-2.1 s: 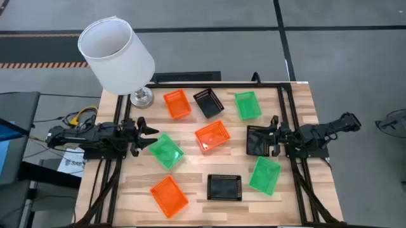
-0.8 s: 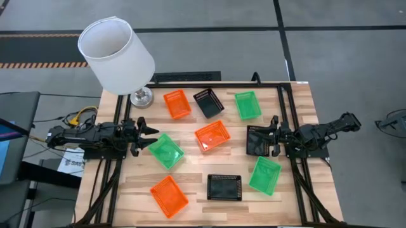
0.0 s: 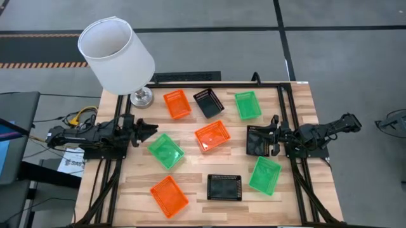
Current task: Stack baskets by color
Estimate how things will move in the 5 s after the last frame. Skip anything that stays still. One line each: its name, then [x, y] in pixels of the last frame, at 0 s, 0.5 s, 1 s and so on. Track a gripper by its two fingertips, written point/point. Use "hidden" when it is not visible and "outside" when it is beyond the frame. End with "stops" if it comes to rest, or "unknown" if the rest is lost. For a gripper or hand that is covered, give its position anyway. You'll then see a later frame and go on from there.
robot's left gripper: [159, 127]/[158, 130] [157, 121]/[156, 122] [148, 111]/[145, 112] [154, 117]/[157, 120] [161, 126]/[164, 134] [174, 132]/[174, 140] [178, 135]/[176, 143] [178, 136]/[175, 144] [183, 126]/[184, 134] [175, 103]/[180, 111] [164, 115]/[168, 123]
robot's right gripper: [255, 134]/[255, 129] [257, 127]/[257, 125] [270, 109]/[268, 108] [264, 102]/[267, 99] [252, 118]/[257, 113] [252, 122]/[257, 116] [253, 123]/[258, 118] [254, 124]/[259, 118] [252, 110]/[260, 108] [254, 109]/[262, 108] [249, 119]/[256, 118]

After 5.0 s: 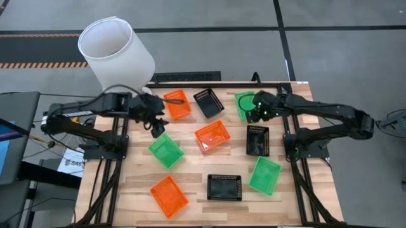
orange basket: [213, 136] [213, 136] [213, 136] [213, 134] [212, 131] [205, 114] [182, 86] [177, 95] [180, 95] [177, 94] [176, 94]
robot's left gripper: [164, 115]/[168, 123] [188, 117]/[192, 124] [199, 122]/[203, 129] [198, 127]/[200, 131] [200, 129]/[200, 130] [189, 111]/[189, 111] [171, 99]/[171, 99] [170, 108]/[170, 108] [173, 104]/[173, 104] stops
robot's right gripper: [249, 119]/[256, 118] [249, 133]/[256, 131] [249, 137]/[257, 134] [249, 136]/[257, 133] [249, 136]/[257, 133] [250, 133]/[257, 130] stops

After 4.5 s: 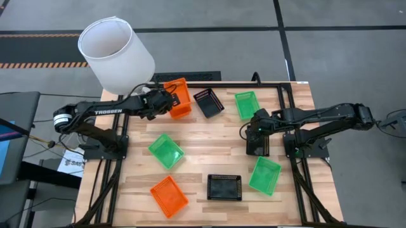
orange basket: [177, 94] [176, 94] [174, 95] [172, 95] [171, 97] [175, 99] [178, 100] [177, 102] [175, 105] stops
robot's left gripper: [170, 104]/[170, 104] [169, 105]/[169, 105] [167, 105]/[167, 105] [167, 106]/[167, 106] [166, 108]/[166, 108] [169, 110]/[169, 110] [172, 112]/[172, 112] [167, 115]/[167, 115] [167, 116]/[167, 116] [167, 117]/[168, 116] [168, 113]/[173, 111]

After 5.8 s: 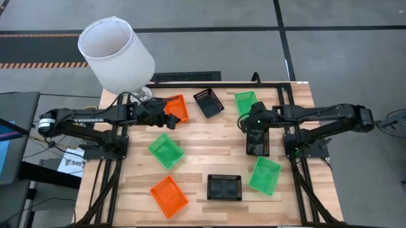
black basket: [258, 141] [258, 141] [258, 141] [247, 140] [237, 140] [230, 141] [225, 142] [219, 143] [220, 143] [220, 143] [218, 130]
robot's left gripper: [177, 118]/[181, 120] [191, 122]/[194, 123] [194, 122]/[198, 124] [192, 124]/[196, 125] [189, 123]/[193, 124] [189, 124]/[193, 125] [186, 123]/[191, 125] [194, 133]/[200, 134] [205, 141]/[212, 142] [207, 142]/[213, 143] [210, 141]/[210, 141]
robot's right gripper: [242, 123]/[250, 121] [257, 132]/[264, 131] [259, 140]/[264, 138] [238, 144]/[243, 142] [223, 134]/[226, 133] [249, 138]/[253, 136] [228, 139]/[231, 136] [235, 130]/[239, 128] [242, 131]/[246, 129] [242, 137]/[245, 134] [244, 138]/[247, 136]

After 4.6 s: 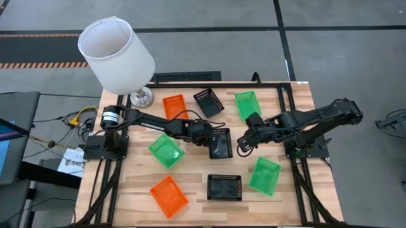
black basket: [220, 143] [217, 127] [214, 111] [211, 97] [210, 99] [208, 100] [207, 102] stops
robot's left gripper: [208, 141]/[212, 142] [210, 141]/[210, 141] [210, 121]/[210, 121] [201, 95]/[201, 95] [200, 101]/[200, 101] [199, 102]/[199, 102] [198, 102]/[198, 102] [197, 104]/[200, 102] [198, 103]/[203, 99] [199, 102]/[206, 101] [189, 103]/[196, 105]
robot's right gripper: [243, 137]/[246, 135] [245, 138]/[248, 136] [252, 139]/[255, 137] [254, 137]/[258, 135] [254, 137]/[258, 135] [254, 137]/[258, 135] [255, 137]/[259, 135] [255, 134]/[259, 132] [253, 123]/[257, 121] [253, 107]/[256, 105] [247, 104]/[250, 101]

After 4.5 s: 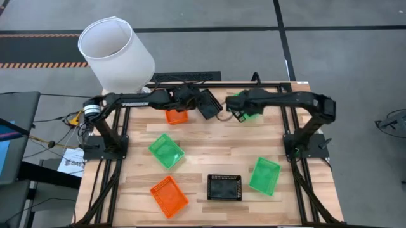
green basket: [248, 105] [248, 105] [248, 105] [248, 106] [247, 110] [238, 125] [229, 133] stops
robot's left gripper: [199, 102]/[206, 101] [189, 103]/[196, 105] [177, 106]/[185, 109] [178, 115]/[185, 119] [178, 118]/[185, 122] [175, 119]/[182, 123] [163, 121]/[170, 125] [165, 126]/[169, 134] [171, 141]/[169, 149] [172, 141]/[170, 146] [183, 135]/[180, 140]
robot's right gripper: [253, 107]/[256, 105] [247, 104]/[250, 101] [244, 103]/[247, 101] [246, 109]/[249, 107] [242, 120]/[244, 117] [234, 137]/[236, 134] [211, 144]/[213, 141] [212, 136]/[214, 133] [233, 135]/[233, 132] [228, 152]/[229, 148] [228, 154]/[229, 151]

